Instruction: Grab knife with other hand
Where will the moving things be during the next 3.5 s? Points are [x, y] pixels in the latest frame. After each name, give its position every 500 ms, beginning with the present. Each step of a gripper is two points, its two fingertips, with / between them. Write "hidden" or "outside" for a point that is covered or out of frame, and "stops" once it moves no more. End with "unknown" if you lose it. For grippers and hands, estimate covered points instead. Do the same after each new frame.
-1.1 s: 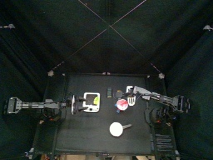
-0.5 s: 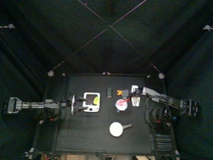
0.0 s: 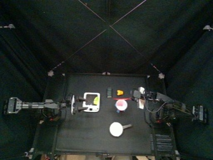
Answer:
red plastic knife: [123, 99] [114, 100] [110, 103] [109, 107] [108, 109] stops
robot's left gripper: [87, 101]/[87, 108] [87, 102]/[86, 110] [90, 103]/[89, 111] [94, 103]/[93, 112] [96, 105]/[94, 114] [97, 105]/[96, 113] [97, 106]/[96, 112] [97, 108]/[96, 110]
robot's right gripper: [129, 99]/[129, 98] [121, 102]/[121, 101] [120, 107]/[120, 106] [119, 110]/[119, 109] [117, 110]/[117, 109] stops

